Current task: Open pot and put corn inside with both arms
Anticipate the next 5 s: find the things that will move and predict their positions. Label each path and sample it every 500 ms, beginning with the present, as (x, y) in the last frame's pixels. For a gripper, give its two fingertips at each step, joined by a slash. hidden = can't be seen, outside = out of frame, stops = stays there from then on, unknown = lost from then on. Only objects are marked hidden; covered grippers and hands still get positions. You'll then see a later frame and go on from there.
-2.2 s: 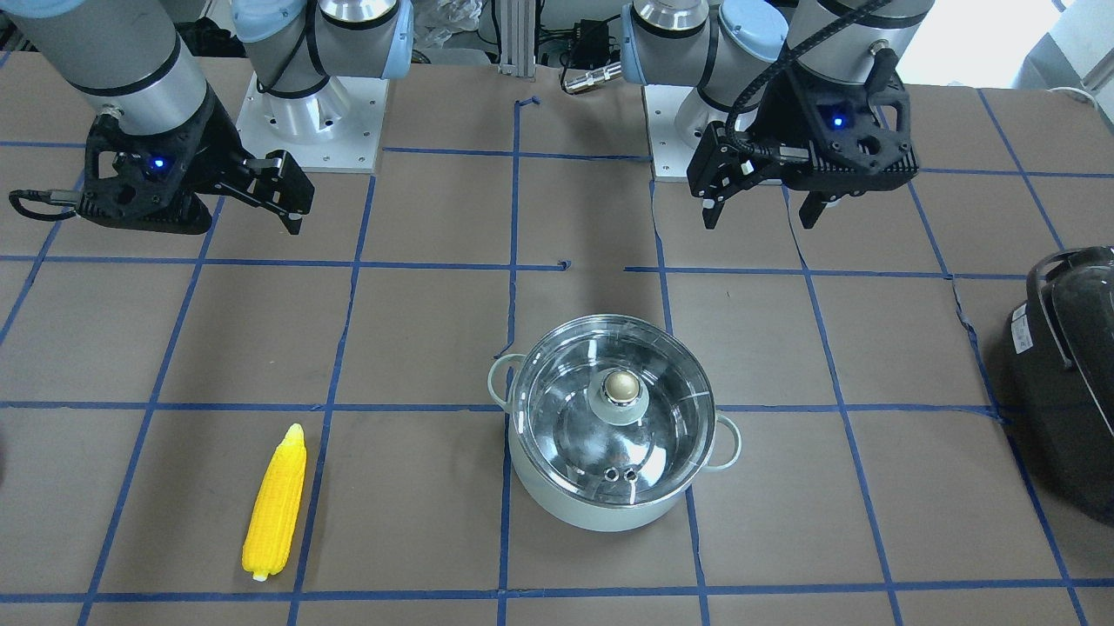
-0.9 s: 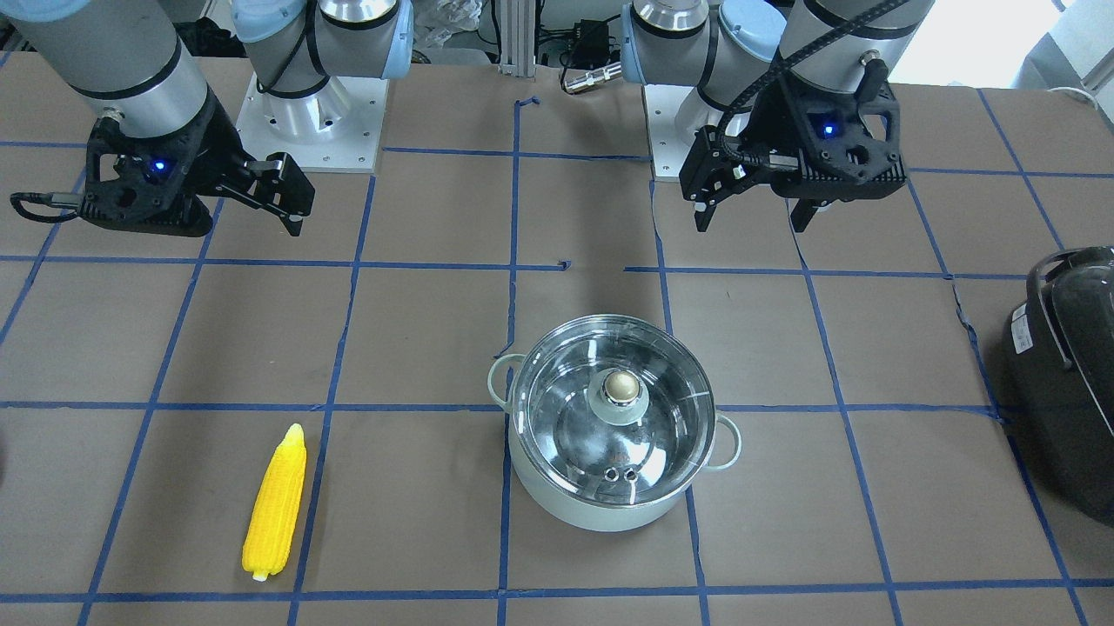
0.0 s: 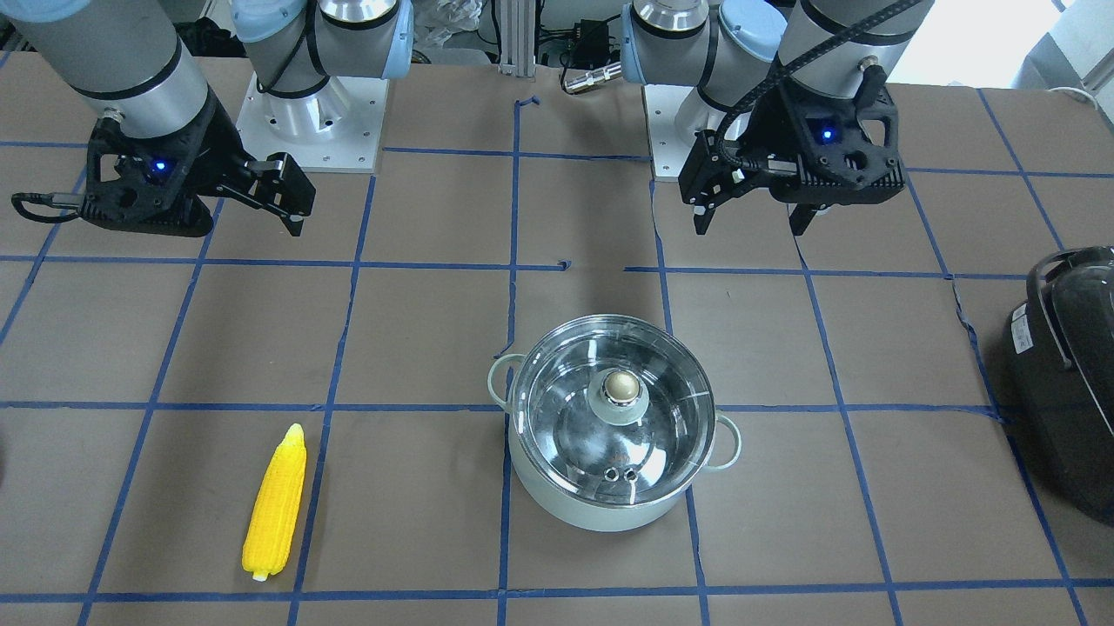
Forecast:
robot's right gripper: (298, 226)/(212, 218) (297, 226)/(211, 218) (297, 225)/(211, 217) (297, 226)/(211, 218) (297, 226)/(212, 217) (297, 226)/(211, 218) (297, 226)/(212, 218) (298, 226)/(212, 218) (297, 227)/(211, 219) (295, 230)/(209, 221) (285, 291)/(198, 282)

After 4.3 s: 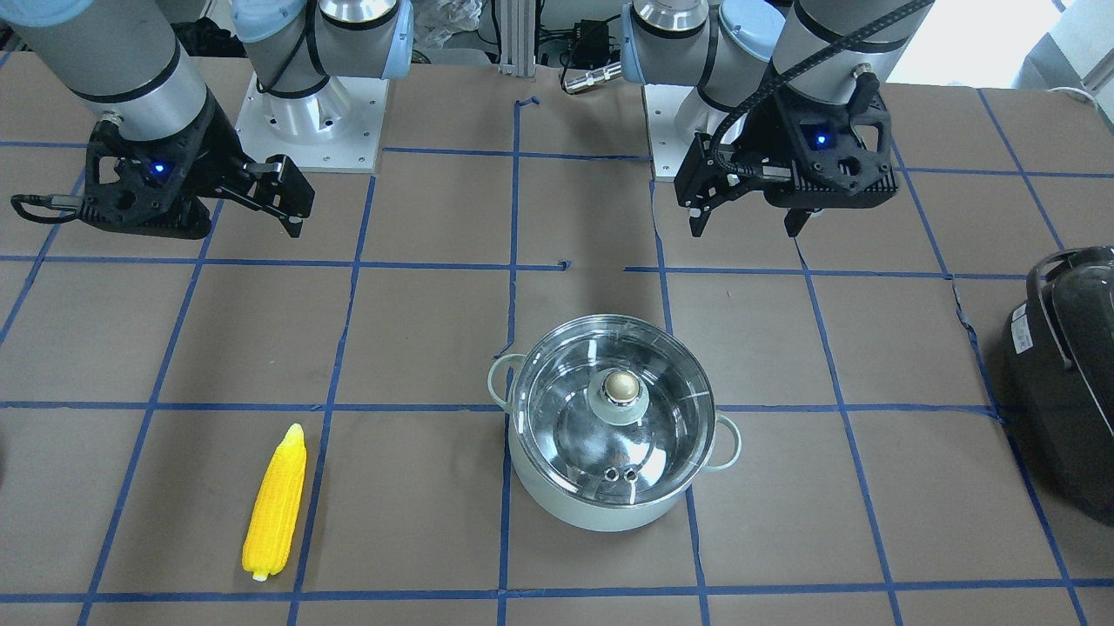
yellow corn cob: (275, 503) (275, 503) (275, 503) (275, 503) (275, 503) (275, 503) (267, 503) (256, 503) (282, 487) (373, 445) (471, 416)
glass pot lid with knob: (614, 409) (614, 409) (614, 409) (614, 409) (614, 409) (614, 409) (619, 409) (625, 410) (673, 409) (795, 406) (883, 405)
robot's left gripper: (784, 231)/(698, 230) (784, 231)/(698, 230) (753, 284)/(668, 285) (664, 363)/(585, 362) (648, 381)/(571, 381) (647, 383)/(579, 384) (638, 384)/(586, 384) (633, 389)/(593, 389) (689, 374)/(646, 375) (846, 377)/(803, 380) (922, 386)/(885, 387)
robot's right gripper: (296, 227)/(211, 219) (291, 249)/(205, 241) (281, 334)/(195, 325) (289, 412)/(208, 404) (295, 460)/(220, 451) (301, 493)/(231, 485) (303, 500)/(242, 492) (284, 501)/(252, 497) (269, 487)/(235, 482) (332, 445)/(303, 442) (512, 396)/(483, 395)

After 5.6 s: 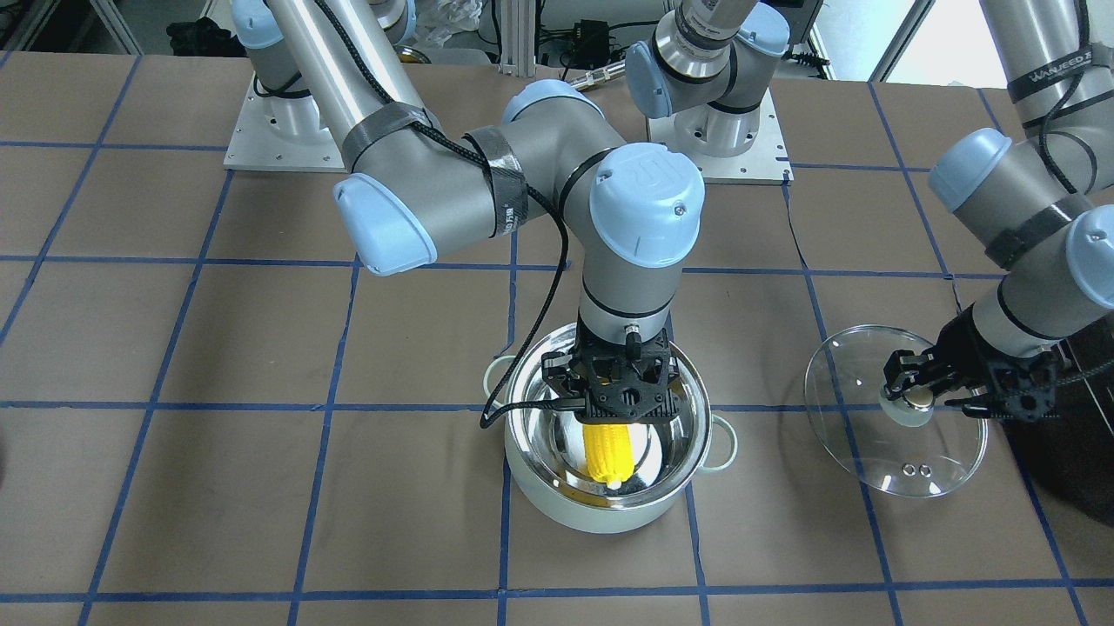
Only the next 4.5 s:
glass pot lid with knob: (896, 410) (876, 417) (865, 416) (856, 418) stops
robot's left gripper: (920, 395)/(886, 395) (898, 403)/(865, 403) (884, 402)/(852, 401) (886, 403)/(849, 401) (923, 395)/(855, 392) (874, 316)/(788, 317) (807, 250)/(718, 248) (796, 218)/(709, 215) (796, 189)/(709, 185) (794, 189)/(707, 185)
robot's right gripper: (611, 405)/(584, 405) (633, 398)/(565, 400) (540, 401)/(452, 399) (369, 404)/(269, 394) (266, 324)/(165, 306) (225, 271)/(120, 257) (269, 210)/(177, 200) (294, 218)/(210, 207) (266, 216)/(176, 201) (262, 206)/(170, 191)

